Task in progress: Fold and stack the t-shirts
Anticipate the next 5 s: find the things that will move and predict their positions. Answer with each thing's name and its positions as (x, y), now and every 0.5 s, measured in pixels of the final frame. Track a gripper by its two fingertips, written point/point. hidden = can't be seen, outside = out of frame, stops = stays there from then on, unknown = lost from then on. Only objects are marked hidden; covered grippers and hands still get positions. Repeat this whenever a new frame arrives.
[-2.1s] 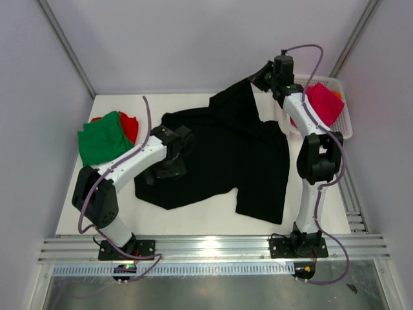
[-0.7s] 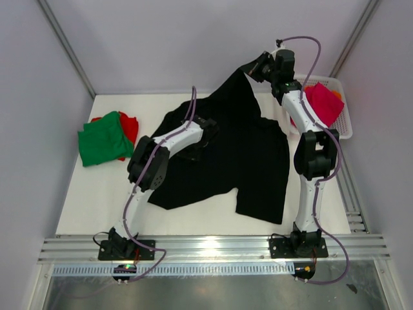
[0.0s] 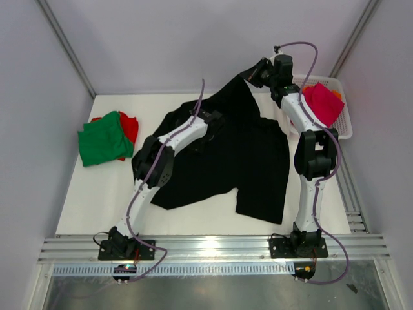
robot's left gripper: (170, 145)/(187, 151) (166, 141)/(182, 146) (167, 139)/(179, 143) (174, 143)/(174, 143) (162, 131)/(162, 131) (155, 124)/(159, 124) (169, 136)/(181, 138) (173, 139)/(185, 141) (177, 141)/(177, 141) (170, 141)/(170, 141) (161, 134)/(161, 134)
robot's right gripper: (240, 75)/(240, 75) (241, 81)/(241, 81) (241, 81)/(241, 81) (241, 85)/(241, 85) (241, 89)/(241, 89) (241, 89)/(241, 89) (241, 92)/(241, 92) (241, 91)/(241, 91) (242, 93)/(242, 93) stops

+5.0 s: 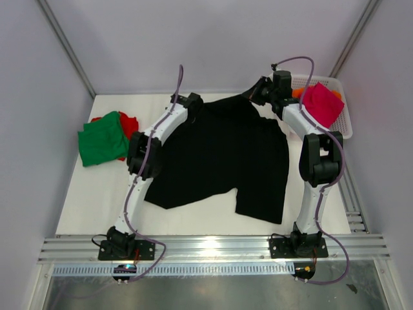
black t-shirt: (217, 154) (216, 154) (213, 153) (207, 150) (200, 150) (201, 151) (203, 154) (202, 158) (202, 161) stops
robot's left gripper: (160, 133)/(160, 133) (144, 118)/(144, 118) (135, 109)/(135, 109) (120, 95)/(120, 95) (115, 93)/(115, 93) (130, 86)/(130, 86) (130, 99)/(130, 99) (127, 105)/(127, 105) (127, 105)/(127, 105) (131, 109)/(131, 109) (138, 121)/(138, 121)
robot's right gripper: (243, 95)/(243, 95) (256, 84)/(256, 84) (257, 85)/(257, 85) (261, 81)/(261, 81) (261, 84)/(261, 84) (260, 86)/(260, 86) (263, 85)/(263, 85) (263, 64)/(263, 64) (265, 59)/(265, 59) (259, 89)/(261, 90) (262, 153)/(268, 156)

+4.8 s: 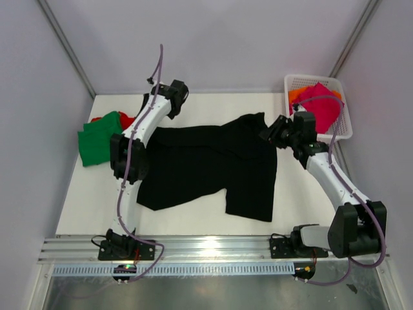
robot's left gripper: (136, 119)/(136, 119) (140, 121)/(140, 121) (140, 123)/(140, 123) (142, 124)/(142, 124) (145, 123)/(145, 123) (146, 115)/(146, 115) (146, 111)/(148, 111) (147, 110)/(149, 110) (140, 104)/(150, 103) (137, 100)/(151, 99) (140, 104)/(153, 103)
robot's right gripper: (260, 135)/(265, 137) (260, 166)/(266, 170) (256, 154)/(261, 158) (260, 145)/(266, 149) (249, 170)/(255, 173) (253, 182)/(260, 185) (256, 184)/(263, 187) (249, 182)/(256, 184) (255, 197)/(262, 200) (259, 194)/(266, 197) (248, 176)/(256, 179)

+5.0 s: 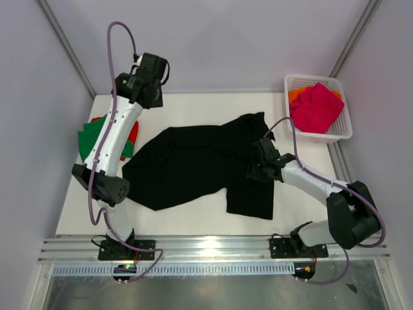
black t-shirt: (207, 165) (207, 165) (207, 165) (205, 166) (201, 169) (196, 178) (198, 184) stops
robot's left gripper: (139, 104)/(153, 103) (139, 104)/(152, 103) (137, 103)/(151, 103) (133, 102)/(147, 100) (133, 99)/(147, 97) (133, 99)/(147, 97) (129, 97)/(145, 96) (128, 97)/(143, 96) (128, 100)/(143, 98) (126, 104)/(142, 102) (125, 104)/(140, 102)
robot's right gripper: (247, 177)/(254, 179) (247, 179)/(254, 181) (249, 186)/(257, 188) (249, 188)/(256, 190) (225, 194)/(232, 197) (213, 213)/(219, 216) (230, 220)/(238, 223) (239, 206)/(247, 207) (226, 193)/(234, 192) (246, 167)/(253, 170) (252, 176)/(259, 179)

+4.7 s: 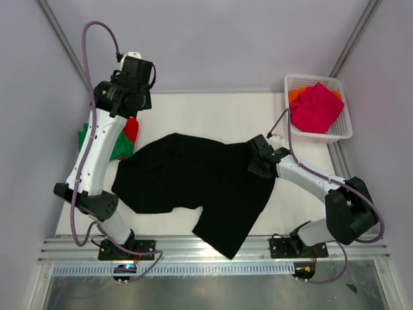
robot's left gripper: (125, 104)/(141, 102) (125, 104)/(140, 102) (125, 104)/(140, 102) (127, 103)/(136, 102) (129, 107)/(137, 106) (132, 111)/(139, 110) (130, 111)/(140, 110) (134, 112)/(144, 111) (137, 111)/(147, 110) (135, 110)/(145, 110) (132, 108)/(142, 108)
robot's right gripper: (254, 170)/(261, 173) (250, 176)/(257, 179) (250, 182)/(257, 184) (252, 183)/(252, 183) (254, 179)/(254, 179) (258, 157)/(258, 157) (256, 164)/(262, 166) (260, 189)/(266, 191) (250, 172)/(255, 174) (248, 182)/(253, 184) (252, 188)/(257, 190)

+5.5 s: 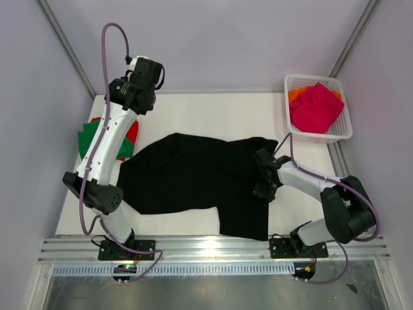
robot's left gripper: (129, 105)/(140, 105) (124, 103)/(136, 102) (121, 103)/(134, 101) stops
robot's right gripper: (256, 200)/(262, 202) (257, 203)/(263, 206) (255, 208)/(260, 212) (248, 191)/(254, 194) (248, 169)/(254, 171) (251, 164)/(257, 166) (250, 165)/(256, 167) (252, 168)/(258, 170) (254, 170)/(260, 171) (255, 171)/(261, 173) (257, 175)/(257, 175)

